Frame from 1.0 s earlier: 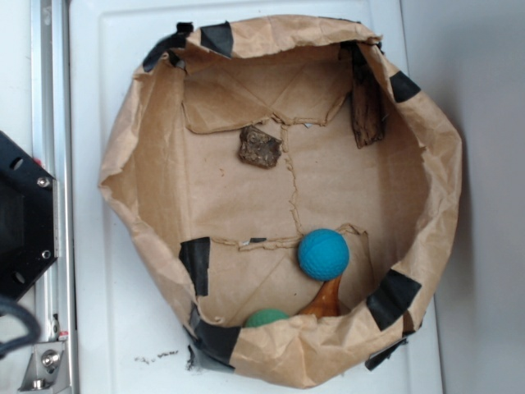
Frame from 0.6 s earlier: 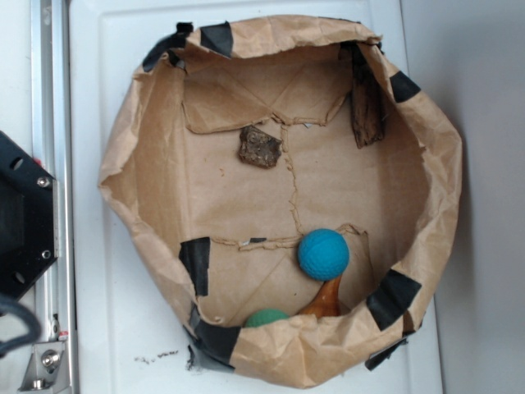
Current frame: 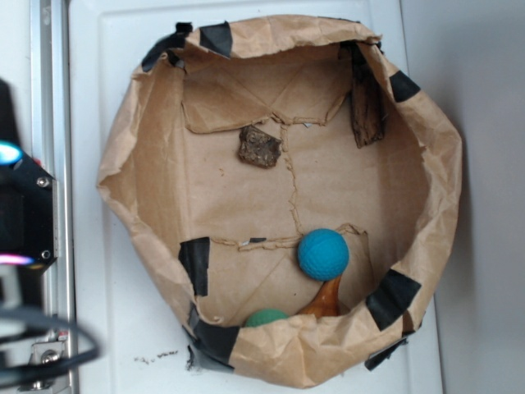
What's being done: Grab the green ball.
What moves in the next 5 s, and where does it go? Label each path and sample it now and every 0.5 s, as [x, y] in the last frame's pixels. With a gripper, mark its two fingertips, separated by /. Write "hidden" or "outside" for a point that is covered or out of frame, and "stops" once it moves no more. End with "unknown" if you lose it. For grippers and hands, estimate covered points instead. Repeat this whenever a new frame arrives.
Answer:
blue dimpled ball: [323, 254] [323, 254] [323, 254] [323, 254] [323, 254] [323, 254] [323, 254] [323, 254] [316, 264] hidden [309, 273]
brown paper bag with black tape: [281, 199] [281, 199] [281, 199] [281, 199] [281, 199] [281, 199] [281, 199] [281, 199] [290, 197] stops
robot's right gripper: [20, 174]/[25, 313] [144, 176]/[124, 299] [205, 159]/[178, 263] [258, 162]/[235, 250] [260, 210]/[219, 286] [262, 209]/[221, 285] [287, 219]/[252, 290] [319, 238]/[282, 305] [315, 280]/[270, 344] [295, 297]/[245, 356] [289, 307]/[238, 364]

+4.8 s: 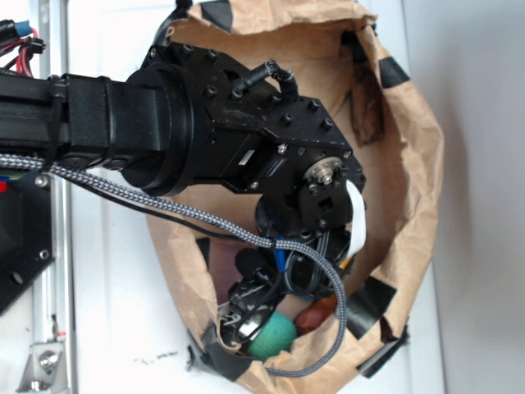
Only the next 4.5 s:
green ball: [272, 335] [272, 335] [271, 335] [269, 326] [266, 328] [263, 351] [266, 351] [277, 335] [290, 254] hidden
blue dimpled ball: [308, 273] [309, 275] [308, 275] [297, 279] [302, 286] [308, 317] [311, 325] [316, 318] [325, 262] hidden
brown paper bag with black tape: [292, 197] [292, 197] [289, 197] [294, 197] [297, 199] [293, 223] [287, 228] [284, 231] stops
orange-brown conch shell: [321, 310] [322, 310] [323, 309] [323, 306] [325, 309] [333, 342] [337, 347] [339, 342] [341, 338] [341, 337]
dark piece of wood: [367, 97] [367, 97] [367, 97] [367, 98] [367, 99] [369, 126] [369, 131] stops
robot's right gripper: [290, 305]/[239, 363] [288, 307]/[238, 364] [281, 313]/[231, 367] [248, 331]/[199, 386] [252, 352]/outside [258, 392]/outside outside [288, 354]/[272, 374] [306, 287]/[296, 307] [275, 202]/[269, 228]

